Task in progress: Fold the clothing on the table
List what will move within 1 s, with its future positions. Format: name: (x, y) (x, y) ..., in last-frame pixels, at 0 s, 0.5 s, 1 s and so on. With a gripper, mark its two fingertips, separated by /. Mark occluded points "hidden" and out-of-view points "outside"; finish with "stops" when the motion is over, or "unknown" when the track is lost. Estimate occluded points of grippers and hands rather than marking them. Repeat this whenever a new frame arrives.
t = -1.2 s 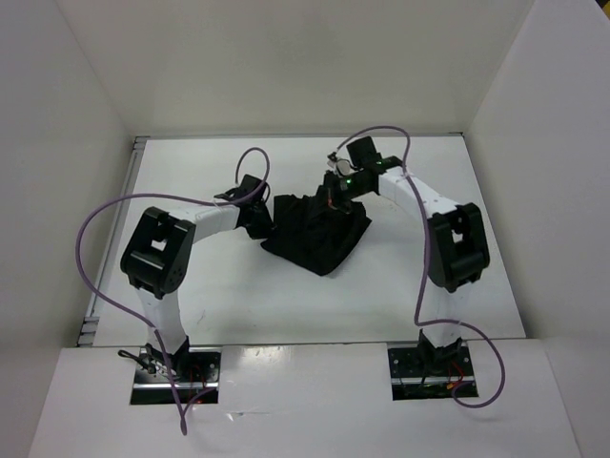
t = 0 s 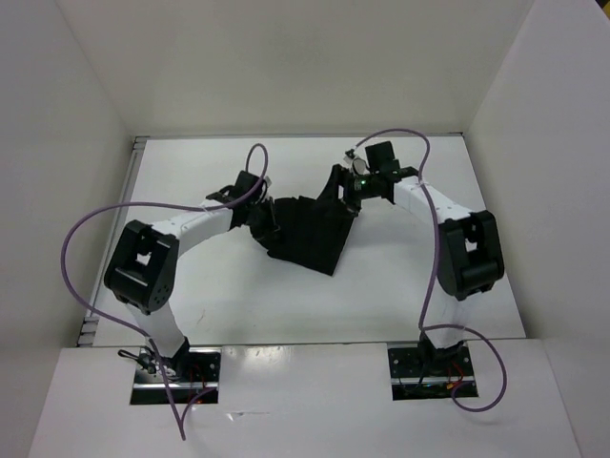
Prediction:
robot's left gripper: (285, 237)/(285, 237) (284, 257)/(284, 257) (264, 213)/(289, 206)
robot's right gripper: (313, 207)/(325, 215) (330, 237)/(343, 248) (344, 201)/(359, 209)

